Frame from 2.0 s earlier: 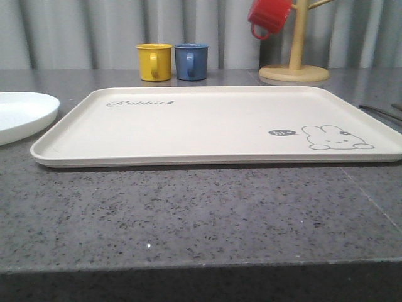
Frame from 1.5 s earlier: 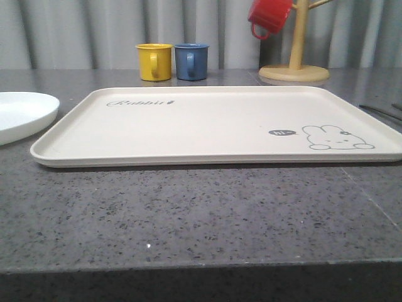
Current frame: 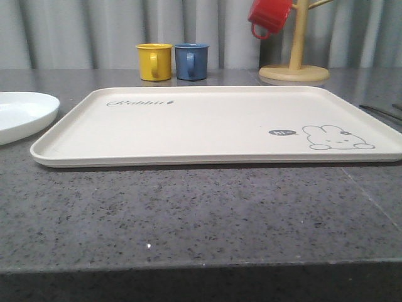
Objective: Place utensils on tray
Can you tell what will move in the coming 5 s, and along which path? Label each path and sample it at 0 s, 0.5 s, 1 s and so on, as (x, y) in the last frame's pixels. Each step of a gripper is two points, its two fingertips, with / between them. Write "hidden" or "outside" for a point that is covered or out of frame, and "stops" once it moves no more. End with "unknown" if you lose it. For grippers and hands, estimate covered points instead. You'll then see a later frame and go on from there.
white plate: (24, 117) (24, 117) (24, 117) (24, 117) (26, 117) (45, 118) (84, 120) (123, 122) (146, 123) stops
robot's left gripper: outside outside outside outside outside outside (36, 35)/(37, 35) (99, 92)/(99, 91) (93, 100)/(112, 95) outside outside

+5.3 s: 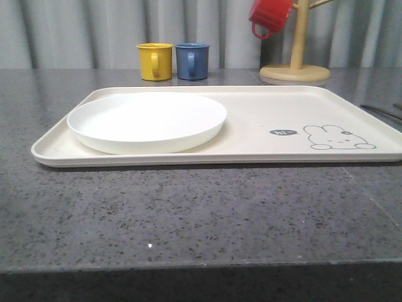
metal fork: (383, 113) (383, 113) (383, 113) (383, 113) (368, 72) (307, 81) (280, 101) (271, 116) (267, 122) stops
robot's right gripper: outside outside outside outside outside (299, 64)/(304, 64) (262, 107)/(267, 108) (251, 103)/(276, 107) (395, 11)/outside outside outside

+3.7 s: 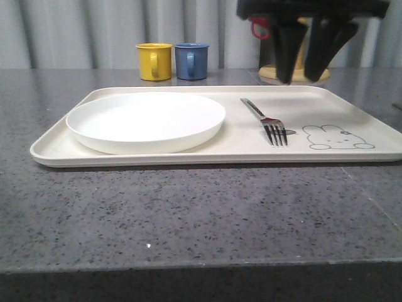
metal chopsticks: (398, 107) (398, 107) (398, 107) (398, 107) (392, 99) (351, 77) (311, 116) (309, 122) stops
robot's right gripper: (288, 77)/(315, 76) outside outside outside outside (353, 68)/(365, 70) (317, 117)/(328, 119) (314, 110)/(343, 114) outside outside outside

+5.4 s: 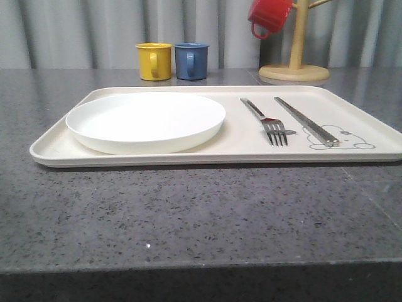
metal spoon: hidden (351, 74) (349, 118) (348, 119) stops
robot's right gripper: outside (348, 66)/(353, 68) (349, 111)/(356, 112) (340, 83)/(364, 85) outside outside outside outside outside stops

